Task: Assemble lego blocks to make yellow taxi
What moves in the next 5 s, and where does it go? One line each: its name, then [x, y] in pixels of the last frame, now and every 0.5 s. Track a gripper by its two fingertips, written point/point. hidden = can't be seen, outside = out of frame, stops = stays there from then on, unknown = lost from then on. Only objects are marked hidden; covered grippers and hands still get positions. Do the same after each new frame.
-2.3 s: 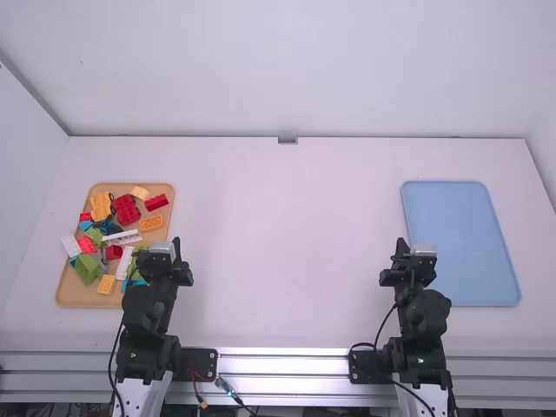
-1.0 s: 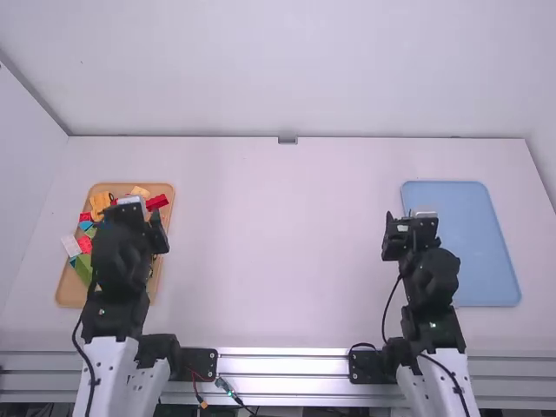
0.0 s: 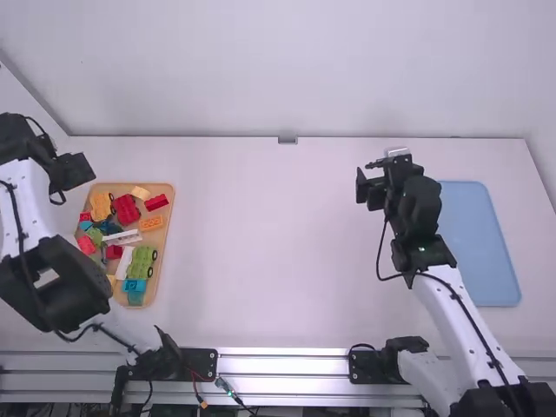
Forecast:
yellow lego car base: [101, 206] [101, 206] [101, 206] [101, 206] [100, 207] [100, 208] [100, 208] [101, 207] [98, 184] [172, 154] [225, 176]
white lego brick: [71, 245] hidden hidden hidden hidden hidden hidden hidden hidden [54, 251] [54, 251]
robot's left gripper: [50, 192]/[88, 175] [51, 201]/[88, 186] [73, 208]/[105, 197] [85, 208]/[110, 201] [87, 209]/[110, 203] [90, 214]/[113, 206] [93, 217]/[116, 209] [96, 216]/[115, 209] [86, 197]/[105, 190] [160, 158]/[178, 162] [225, 172]/[238, 182]
robot's right gripper: [359, 168]/[399, 160] [355, 167]/[396, 158] [348, 169]/[388, 159] stops

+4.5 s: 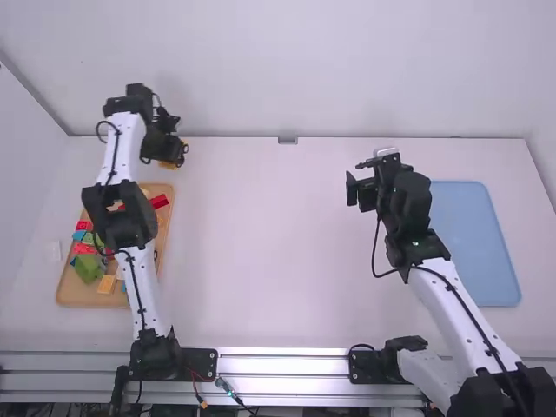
yellow lego car base: [172, 154] [225, 176] [264, 203] [277, 235] [283, 252] [287, 258] stops
robot's left gripper: [160, 158]/[178, 162] [225, 172]/[238, 182] [252, 191]/[261, 207] [274, 228]/[275, 247] [279, 242]/[280, 261] [279, 251]/[281, 271] [271, 250]/[274, 282] [227, 207]/[248, 235] [141, 225]/[177, 230] [89, 266]/[130, 267] [86, 274]/[122, 278]
robot's right gripper: [348, 172]/[388, 162] [348, 172]/[388, 162] [349, 172]/[388, 162] [353, 172]/[393, 162] [353, 169]/[394, 159] [353, 168]/[394, 157] [353, 167]/[394, 157] [353, 166]/[394, 156] [354, 164]/[395, 154] [355, 157]/[397, 147] [355, 154]/[398, 144]

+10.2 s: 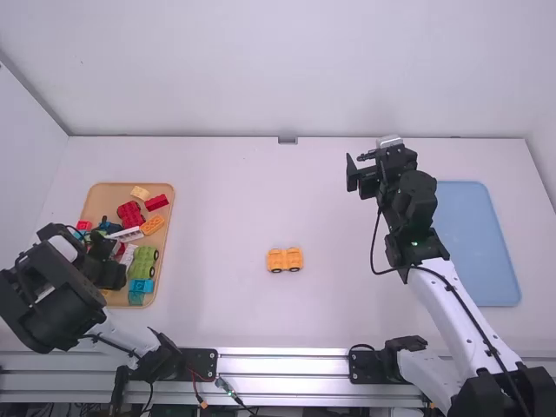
robot's left gripper: [98, 281]/[125, 283] [100, 285]/[122, 288] [99, 284]/[117, 291] [96, 286]/[115, 292] [98, 290]/[116, 296] [99, 287]/[110, 291] [106, 277]/[114, 279] [103, 279]/[117, 283] [105, 280]/[114, 282] [101, 277]/[110, 279] [100, 252]/[110, 252]

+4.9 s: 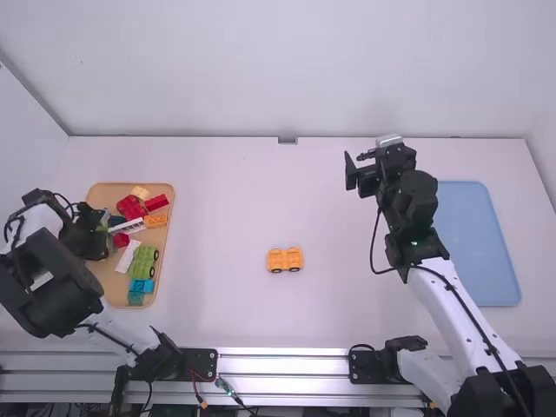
yellow lego brick: hidden [127, 217] [223, 186] [255, 183] [276, 182] [277, 182] [277, 178] stops
robot's left gripper: [97, 254]/[107, 255] [124, 221]/[132, 223] [224, 183]/[228, 191] [271, 175]/[273, 185] [281, 181]/[281, 191] [282, 180]/[282, 189] [281, 176]/[282, 185] stops
robot's right gripper: [346, 153]/[389, 140] [326, 147]/[363, 134] [298, 160]/[321, 140] [284, 187]/[294, 155] [283, 194]/[286, 162] [281, 185]/[280, 162] [277, 183]/[277, 167] stops

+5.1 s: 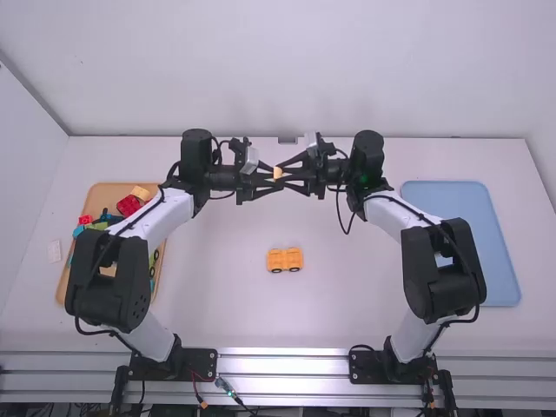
yellow lego brick: [277, 176] [279, 175] [286, 182] [300, 205] [326, 243] [324, 254] stops
robot's left gripper: [283, 175]/[283, 185] [282, 164]/[283, 198] [265, 172]/[277, 197] [231, 153]/[250, 176] [227, 144]/[246, 168] [228, 148]/[247, 171] [229, 150]/[248, 173] [229, 150]/[248, 173] [231, 151]/[249, 174] [231, 154]/[249, 177] [252, 175]/[260, 205]
robot's right gripper: [277, 180]/[276, 168] [277, 179]/[276, 169] [285, 170]/[288, 164] [293, 200]/[301, 195] [319, 234]/[329, 234] [324, 246]/[331, 253] [329, 252]/[331, 261] [327, 238]/[331, 268] [325, 222]/[340, 253] [322, 187]/[353, 175] [318, 216]/[324, 184]

